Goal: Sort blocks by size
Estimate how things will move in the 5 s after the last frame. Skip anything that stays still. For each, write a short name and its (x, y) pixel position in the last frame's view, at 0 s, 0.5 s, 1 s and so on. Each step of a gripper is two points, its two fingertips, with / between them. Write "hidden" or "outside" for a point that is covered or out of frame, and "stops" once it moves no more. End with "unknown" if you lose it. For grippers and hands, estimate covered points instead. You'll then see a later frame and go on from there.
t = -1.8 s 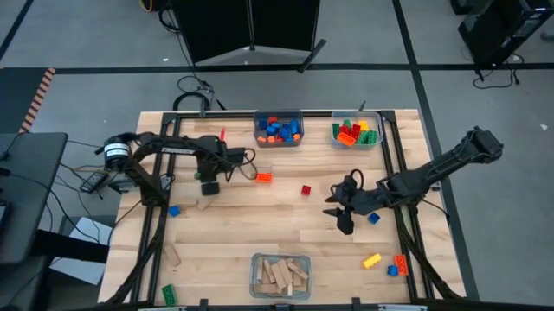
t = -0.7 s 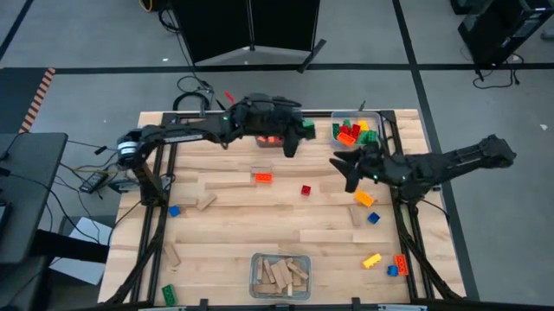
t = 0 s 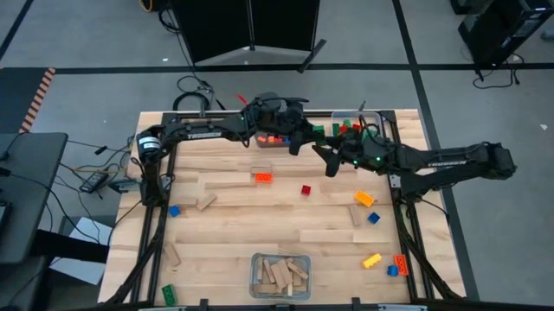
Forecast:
green toy brick: (319, 131) (318, 132) (317, 131) (326, 126) hidden hidden hidden hidden (374, 134) stops
robot's left gripper: (324, 133)/(325, 137) (324, 134)/(324, 138) (322, 128)/(323, 135) (309, 97)/(309, 103) (290, 84)/(292, 89) (289, 91)/(290, 95) (272, 96)/(275, 101) (237, 131)/(241, 139) (200, 175)/(204, 181) (203, 190)/(210, 198) (206, 191)/(214, 200)
robot's right gripper: (312, 146)/(318, 138) (311, 142)/(314, 137) (311, 142)/(314, 137) (320, 133)/(324, 130) (358, 131)/(364, 131) (363, 136)/(371, 136) (368, 138)/(380, 137) (358, 150)/(372, 148) (348, 163)/(361, 158) (346, 166)/(360, 161) (346, 168)/(359, 162)

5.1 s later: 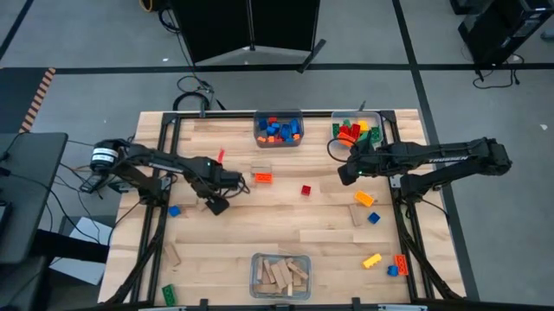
wooden block: (206, 201) (205, 201) (239, 195) (273, 188) (300, 185) (311, 186) (315, 186) (315, 187) (310, 199) (287, 225) hidden
robot's left gripper: (204, 194)/(212, 202) (205, 202)/(211, 210) (221, 201)/(224, 205) (268, 182)/(272, 187) (300, 182)/(303, 189) (313, 185)/(315, 192) (315, 183)/(316, 190) (313, 177)/(316, 189) (292, 177)/(294, 190) (245, 198)/(244, 210) (225, 223)/(222, 235)
robot's right gripper: (346, 168)/(359, 162) (346, 168)/(359, 162) (345, 174)/(357, 167) (317, 186)/(323, 175) (308, 192)/(309, 175) (305, 192)/(305, 175) (305, 187)/(305, 180) (306, 190)/(306, 182) (302, 197)/(303, 189) (272, 234)/(276, 227) (278, 277)/(283, 272)

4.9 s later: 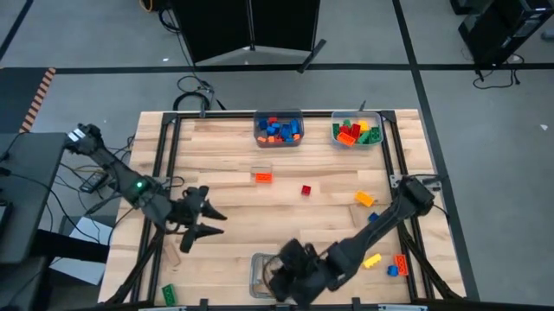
robot's left gripper: (227, 220)/(224, 232) (223, 222)/(222, 233) (226, 226)/(225, 238) (229, 224)/(228, 236) (234, 216)/(234, 227) (235, 212)/(236, 224) (236, 211)/(237, 222) (237, 203)/(239, 214) (236, 199)/(239, 209) stops
robot's right gripper: (272, 272)/(277, 267) (283, 281)/(290, 275) (286, 278)/(297, 269) (315, 248)/(324, 241) (356, 253)/(367, 249) (372, 270)/(379, 260) (375, 273)/(373, 261) (377, 265)/(375, 254) (377, 270)/(372, 255) (371, 265)/(369, 259) (353, 251)/(354, 246)

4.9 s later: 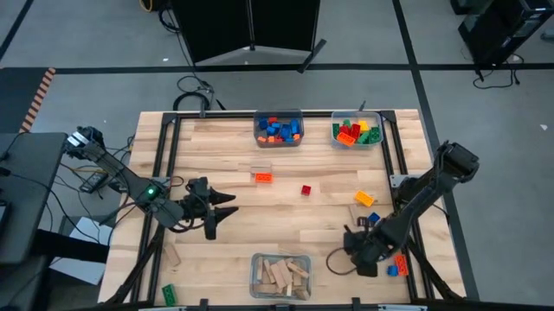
yellow toy brick: hidden (333, 182) (341, 149) (357, 128) (365, 128) (364, 126) (364, 127) hidden (361, 123) stops
small red toy brick: (306, 190) (306, 190) (306, 190) (306, 190) (306, 190) (306, 190) (306, 190) (306, 190) (306, 190) hidden (290, 151)
robot's left gripper: (236, 197)/(239, 207) (240, 180)/(241, 191) (233, 158)/(234, 169) (230, 141)/(233, 151) (226, 133)/(230, 142) stops
robot's right gripper: (357, 254)/(357, 249) (333, 217)/(336, 213) (336, 158)/(341, 156) (353, 128)/(358, 128) (356, 131)/(366, 129) (360, 122)/(373, 121) (347, 131)/(358, 128) (314, 161)/(320, 152) (308, 197)/(311, 182) (304, 199)/(306, 187) (296, 174)/(298, 167)

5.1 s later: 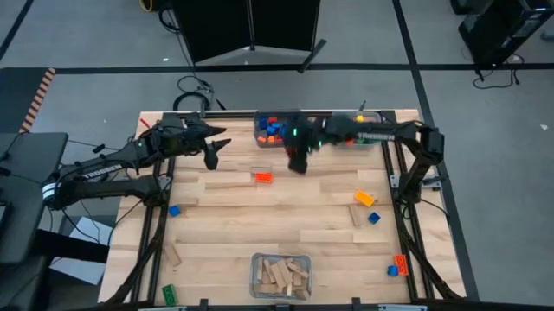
small red toy brick: (290, 151) hidden hidden hidden hidden (293, 128) stops
wooden block: (187, 201) (187, 201) (187, 201) (187, 201) (187, 201) (187, 201) (187, 201) (187, 201) (187, 201) (197, 203) (208, 204)
robot's left gripper: (227, 130)/(231, 139) (228, 123)/(232, 133) (226, 120)/(231, 129) (225, 128)/(230, 136) (208, 161)/(212, 170) (185, 179)/(190, 188) (189, 188)/(191, 197) (189, 193)/(189, 203) (187, 196)/(187, 206) (187, 200)/(188, 205) (215, 197)/(218, 202)
robot's right gripper: (290, 159)/(292, 152) (285, 129)/(288, 122) (285, 127)/(292, 116) (301, 133)/(308, 126) (310, 171)/(317, 166) (316, 193)/(322, 189) (318, 194)/(324, 190) (318, 197)/(324, 194) (316, 197)/(322, 194) (316, 198)/(322, 194) (337, 216)/(340, 212)

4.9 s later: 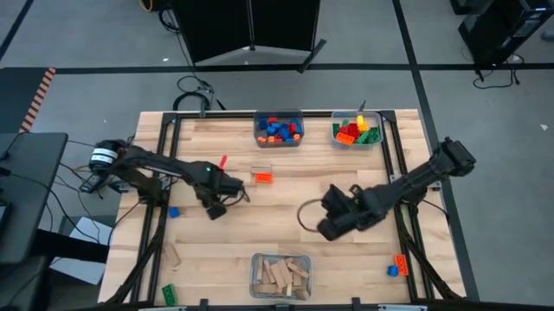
wooden block: (208, 204) hidden hidden hidden hidden hidden (285, 271) stops
robot's left gripper: (206, 196)/(208, 201) (257, 211)/(261, 216) (273, 264)/(276, 271) (273, 271)/(276, 280) (283, 277)/(286, 287) (281, 271)/(286, 288) (263, 266)/(271, 282) (208, 260)/(219, 275) (180, 280)/(189, 296) (161, 281)/(164, 298) (163, 285)/(165, 300)
robot's right gripper: (328, 213)/(332, 209) (354, 223)/(357, 219) (355, 231)/(357, 227) (352, 235)/(354, 231) (352, 236)/(354, 232) (352, 236)/(354, 232) (351, 235)/(353, 231) (351, 235)/(353, 231) (348, 235)/(350, 231) stops

